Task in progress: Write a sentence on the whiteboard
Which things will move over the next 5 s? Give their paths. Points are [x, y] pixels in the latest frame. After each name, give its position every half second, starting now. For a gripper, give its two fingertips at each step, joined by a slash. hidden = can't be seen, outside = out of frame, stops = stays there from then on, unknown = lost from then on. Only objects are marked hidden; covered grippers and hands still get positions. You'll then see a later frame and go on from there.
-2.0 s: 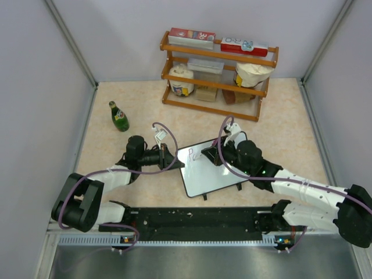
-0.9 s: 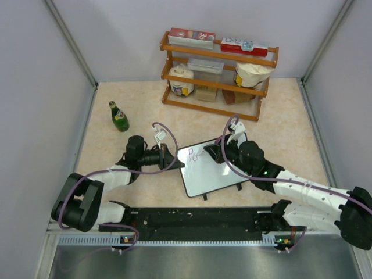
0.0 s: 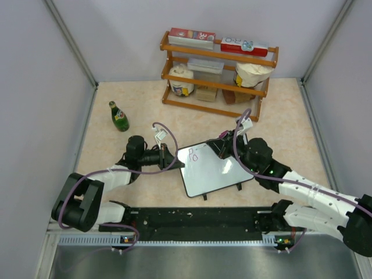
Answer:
robot's right gripper: [208, 140]/[208, 140] [211, 144]/[212, 144] [211, 144]/[212, 144] [209, 145]/[210, 145] [211, 146]/[212, 146] [211, 147]/[212, 147] [209, 148]/[210, 148] [212, 145]/[213, 145] stops

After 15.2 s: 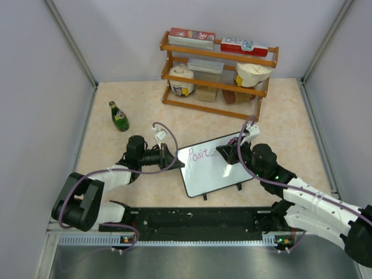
white marker with magenta cap: [221, 148] [222, 146] [222, 143] [223, 144] [223, 146] [223, 145] [224, 143] [225, 141] [226, 140] [226, 142] [226, 144]
robot's right gripper: [218, 147]/[219, 146] [220, 145]/[220, 145] [220, 142]/[221, 142] [220, 142]/[221, 142] [221, 146]/[221, 146] [220, 143]/[221, 143] [220, 139]/[220, 139] [220, 139]/[221, 138] [224, 139]/[224, 138] [224, 142]/[225, 142] [222, 142]/[222, 142]

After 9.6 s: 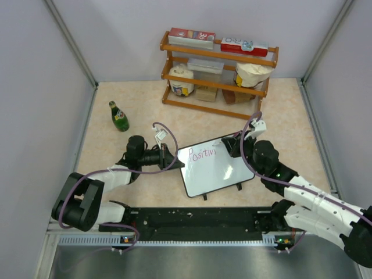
white marker with magenta cap: [226, 139] [230, 141] [230, 143] [232, 144] [233, 143] [232, 141] [232, 143] [232, 147] [233, 146] stops
robot's right gripper: [224, 138]/[225, 138] [228, 139]/[228, 139] [227, 142]/[228, 142] [230, 142]/[231, 142] [231, 142]/[231, 142] [230, 140]/[230, 140] [229, 141]/[230, 141] [229, 147]/[230, 147] [232, 144]/[232, 144] [231, 141]/[232, 141] [233, 144]/[234, 144]

